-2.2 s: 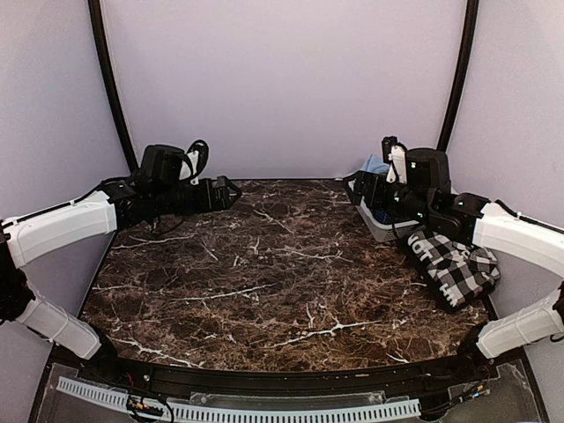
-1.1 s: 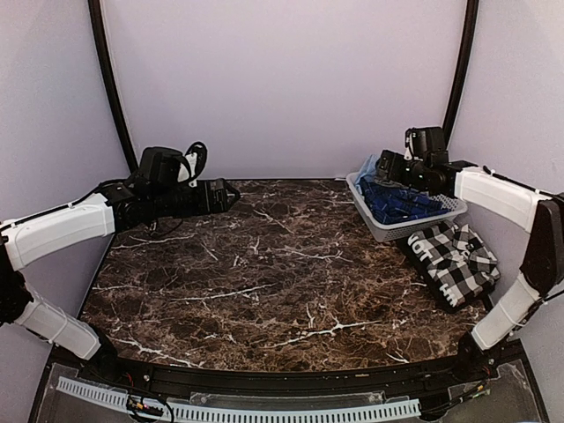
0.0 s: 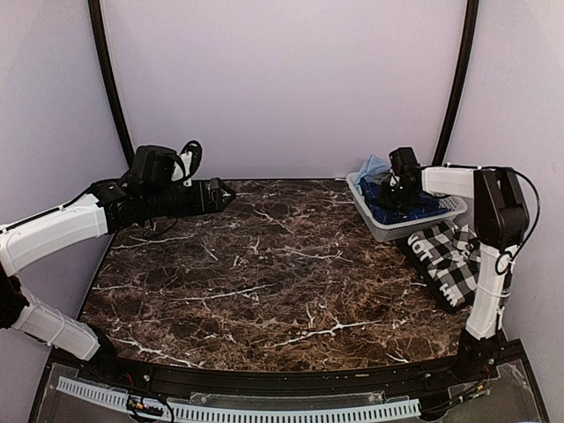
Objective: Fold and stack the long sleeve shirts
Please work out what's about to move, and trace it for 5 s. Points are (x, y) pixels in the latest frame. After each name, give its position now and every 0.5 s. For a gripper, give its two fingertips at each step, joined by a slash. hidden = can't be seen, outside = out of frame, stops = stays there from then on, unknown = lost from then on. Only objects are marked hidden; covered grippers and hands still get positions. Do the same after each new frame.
blue plaid shirt: (402, 204) (398, 193) (392, 173) (358, 172) (294, 196) (292, 216) (297, 227) (293, 246) (286, 271) stops
robot's left gripper: (204, 200)/(234, 194) (205, 200)/(234, 194) (208, 199)/(237, 193) (230, 204)/(253, 200) (246, 217)/(267, 215) (242, 226)/(260, 224) (248, 229)/(262, 227) (264, 206)/(279, 207) (251, 222)/(268, 223) (268, 235)/(285, 234) (270, 250)/(285, 249)
robot's right gripper: (385, 204)/(386, 204) (388, 169)/(388, 169) (347, 118)/(347, 118) (318, 54)/(318, 54) (301, 39)/(301, 39) (309, 91)/(309, 91) (317, 96)/(317, 96) (286, 136)/(286, 136) (277, 198)/(303, 198) (318, 211)/(347, 209) (320, 232)/(346, 229)

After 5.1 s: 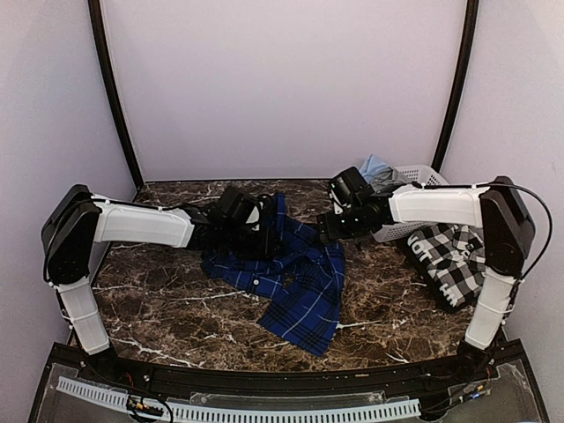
blue plaid shirt: (286, 271) (286, 270) (294, 259) (312, 240) (317, 240) (318, 240) (315, 233) (293, 188) (280, 141) (273, 146) (266, 231)
robot's left gripper: (270, 250)/(283, 249) (269, 253)/(275, 252) (243, 219)/(243, 219) (240, 199)/(248, 197) (280, 242)/(291, 236) (298, 236)/(308, 230) (281, 216)/(282, 216) (190, 133)/(191, 133) (132, 60)/(132, 60) (101, 17)/(102, 17) (164, 176)/(165, 176)
robot's right gripper: (319, 232)/(345, 229) (318, 228)/(332, 226) (330, 216)/(330, 216) (335, 162)/(335, 162) (332, 169)/(332, 169) (330, 174)/(330, 174) (343, 168)/(343, 168) (373, 125)/(373, 125) (413, 59)/(413, 59) (422, 7)/(422, 7) (329, 153)/(334, 153)

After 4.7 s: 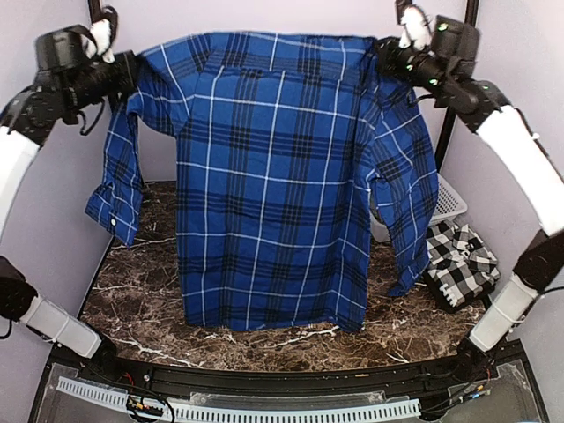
blue plaid shirt: (269, 172) (263, 286) (263, 286) (263, 286) (267, 275) (273, 269) stops
robot's left gripper: (143, 68)/(143, 67) (164, 210)/(177, 208) (183, 212)/(197, 206) (198, 260)/(211, 254) (194, 266)/(206, 259) (195, 261)/(206, 254) (149, 239)/(163, 227) (117, 280)/(131, 265) (116, 295)/(128, 279) (114, 290)/(128, 276) (120, 279)/(121, 278)
robot's right gripper: (372, 46)/(372, 46) (319, 196)/(336, 196) (307, 210)/(323, 209) (316, 251)/(327, 251) (313, 231)/(323, 231) (316, 221)/(330, 220) (305, 203)/(329, 200) (321, 185)/(353, 182) (342, 147)/(375, 145) (337, 143)/(368, 139) (330, 149)/(358, 144)

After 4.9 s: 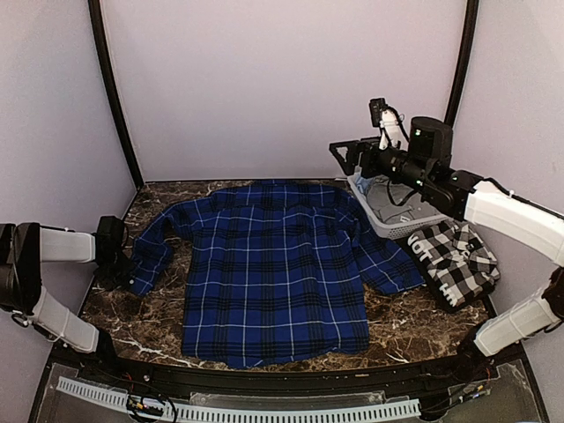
blue plaid shirt: (273, 269) (275, 268) (278, 268) (280, 269) (282, 270) (282, 270) (282, 270) (282, 270) (283, 269) stops
robot's left gripper: (120, 279)/(121, 278) (111, 238)/(111, 238) (153, 197)/(154, 197) (199, 203)/(199, 203) (215, 203)/(216, 202) (222, 205)/(223, 204) (198, 207)/(209, 200) (182, 290)/(192, 284) (175, 333)/(186, 328) (186, 340)/(188, 340) (179, 319)/(179, 319)
robot's right gripper: (330, 147)/(359, 142) (317, 178)/(343, 172) (282, 205)/(307, 197) (234, 222)/(258, 217) (212, 235)/(233, 236) (217, 236)/(220, 237) (228, 232)/(228, 232) (232, 224)/(232, 224) (241, 208)/(241, 208) (244, 190)/(244, 190) (256, 167)/(256, 167)

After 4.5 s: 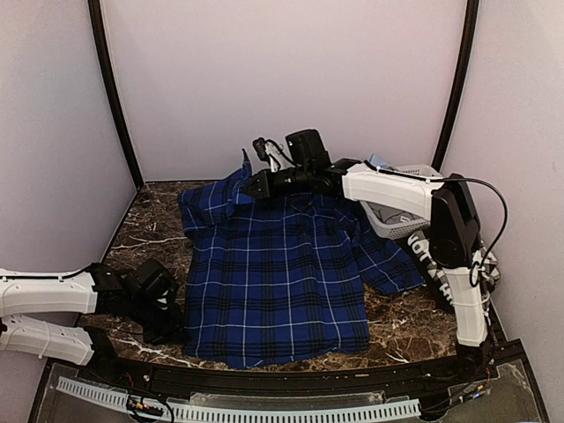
blue plaid shirt: (284, 269) (286, 268) (288, 267) (291, 266) (295, 265) (299, 264) (302, 265) (304, 266) (303, 270) stops
robot's left gripper: (186, 341)/(189, 339) (178, 318)/(179, 317) (175, 330)/(186, 326) (173, 331)/(187, 326) (176, 326)/(193, 319) (195, 319)/(203, 316) (235, 304)/(235, 303) (247, 324)/(257, 324) (242, 310)/(253, 310) (235, 322)/(240, 322) (251, 347)/(256, 348)
robot's right gripper: (244, 191)/(244, 191) (255, 169)/(255, 169) (286, 143)/(286, 143) (313, 130)/(313, 130) (335, 125)/(335, 125) (350, 126)/(350, 126) (344, 130)/(344, 130) (344, 122)/(344, 122) (324, 162)/(324, 162) (305, 190)/(305, 190) (299, 201)/(299, 201)

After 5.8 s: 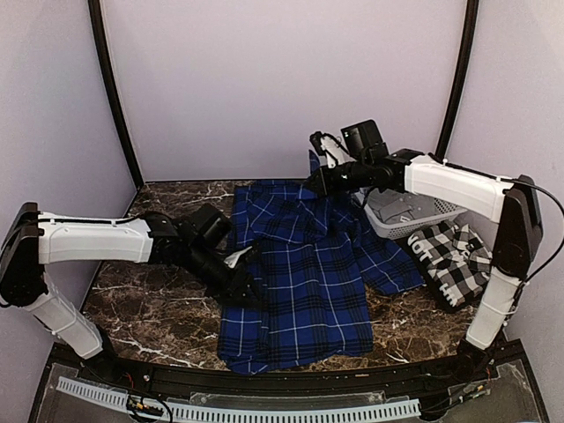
robot's left gripper: (254, 307)/(262, 306) (250, 235)/(259, 232) (277, 231)/(283, 227) (274, 223)/(280, 218) (263, 226)/(269, 221) (248, 220)/(257, 214) (237, 215)/(247, 209) (228, 224)/(239, 218) (218, 255)/(228, 248) (217, 291)/(231, 288) (210, 299)/(225, 298)
robot's right gripper: (305, 186)/(305, 186) (308, 162)/(308, 162) (268, 202)/(268, 202) (255, 241)/(255, 241) (265, 240)/(265, 240) (259, 279)/(259, 279) (258, 302)/(259, 300) (265, 319)/(268, 314) (278, 258)/(286, 254) (277, 250)/(287, 249) (281, 255)/(291, 255)

